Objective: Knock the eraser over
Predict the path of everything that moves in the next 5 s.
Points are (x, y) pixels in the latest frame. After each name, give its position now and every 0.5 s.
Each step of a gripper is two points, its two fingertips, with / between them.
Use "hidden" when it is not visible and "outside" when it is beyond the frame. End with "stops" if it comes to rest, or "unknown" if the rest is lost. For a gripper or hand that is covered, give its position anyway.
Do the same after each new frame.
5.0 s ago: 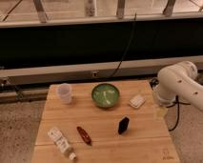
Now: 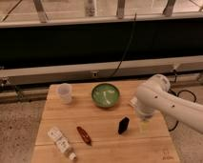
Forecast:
black eraser: (123, 125) (123, 125) (123, 125) (123, 125) (123, 125) (123, 125) (123, 125) (122, 125) (122, 125) (118, 121) (115, 118)
robot's right gripper: (141, 129)/(133, 106) (140, 130)/(131, 107) (138, 130)/(129, 108) (135, 127)/(130, 113) (132, 123)/(130, 119) (126, 123)/(125, 121) (122, 125)/(120, 123) (120, 126)/(119, 123) (120, 126)/(119, 124) (119, 120)/(119, 119) (115, 118)/(113, 115)

